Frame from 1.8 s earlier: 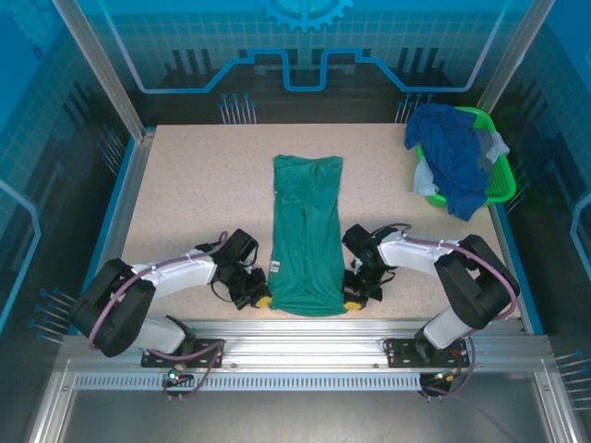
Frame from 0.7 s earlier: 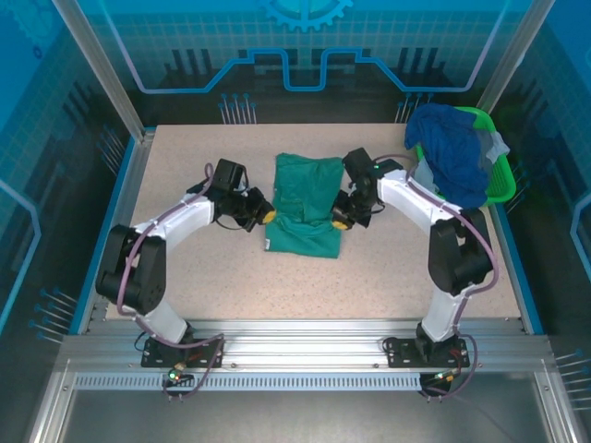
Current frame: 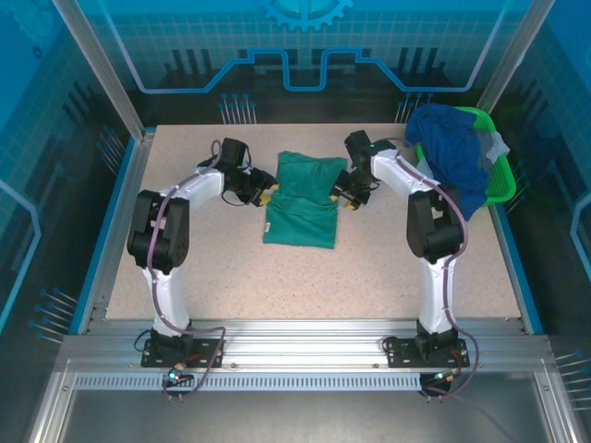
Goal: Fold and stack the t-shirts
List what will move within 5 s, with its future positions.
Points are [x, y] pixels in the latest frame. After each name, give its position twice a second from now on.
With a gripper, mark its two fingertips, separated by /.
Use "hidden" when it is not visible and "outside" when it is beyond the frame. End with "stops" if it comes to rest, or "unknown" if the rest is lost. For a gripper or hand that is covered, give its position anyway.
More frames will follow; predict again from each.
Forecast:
green printed t-shirt: [305, 200] [305, 200] [305, 200] [305, 200] [305, 200] [307, 195] [307, 200] [307, 215] [306, 225] [303, 234] [302, 232]
robot's left gripper: [270, 198]/[276, 189] [285, 219]/[286, 219] [287, 200]/[288, 200] [263, 209]/[271, 201] [262, 245]/[269, 234] [275, 230]/[276, 229] [273, 204]/[273, 203] [271, 254]/[271, 254] [272, 216]/[273, 215] [264, 287]/[264, 286] [263, 252]/[263, 252]
robot's right gripper: [334, 200]/[344, 207] [320, 220]/[321, 221] [318, 202]/[319, 203] [330, 209]/[338, 214] [327, 239]/[338, 248] [329, 242]/[329, 242] [337, 218]/[337, 218] [344, 257]/[344, 257] [346, 221]/[346, 221] [347, 274]/[347, 274] [345, 245]/[345, 245]

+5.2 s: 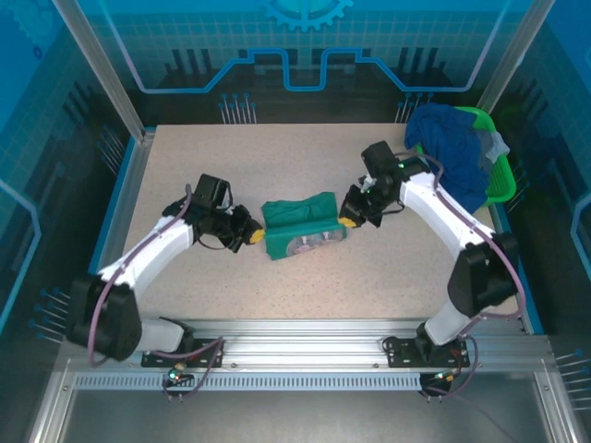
green printed t-shirt: [303, 224] [301, 216] [295, 207] [295, 206] [291, 203] [285, 199] [286, 198] [283, 191] [254, 171] [192, 150] [185, 147]
robot's left gripper: [262, 235]/[262, 235] [260, 205]/[260, 204] [257, 195]/[258, 192] [256, 185]/[260, 175] [290, 212]/[294, 204] [271, 203]/[277, 192] [276, 234]/[282, 217] [286, 214]/[287, 209] [253, 191]/[253, 191] [192, 166]/[192, 165] [183, 161]/[183, 160]
robot's right gripper: [341, 223]/[341, 223] [328, 192]/[328, 192] [323, 188]/[323, 188] [326, 174]/[335, 182] [311, 198]/[315, 201] [299, 198]/[307, 203] [325, 174]/[337, 183] [332, 197]/[344, 206] [334, 198]/[346, 208] [336, 204]/[349, 214] [338, 204]/[351, 215]

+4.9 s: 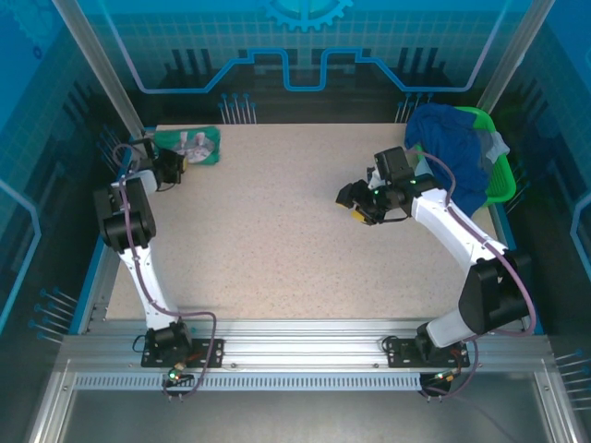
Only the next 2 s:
robot's left gripper: [184, 162]/[184, 161] [180, 175]/[181, 154] [182, 153]/[193, 124] [176, 217]/[212, 208] [175, 222]/[207, 216]
robot's right gripper: [338, 204]/[351, 214] [337, 200]/[351, 211] [354, 164]/[377, 178] [392, 206]/[428, 211] [394, 220]/[427, 221]

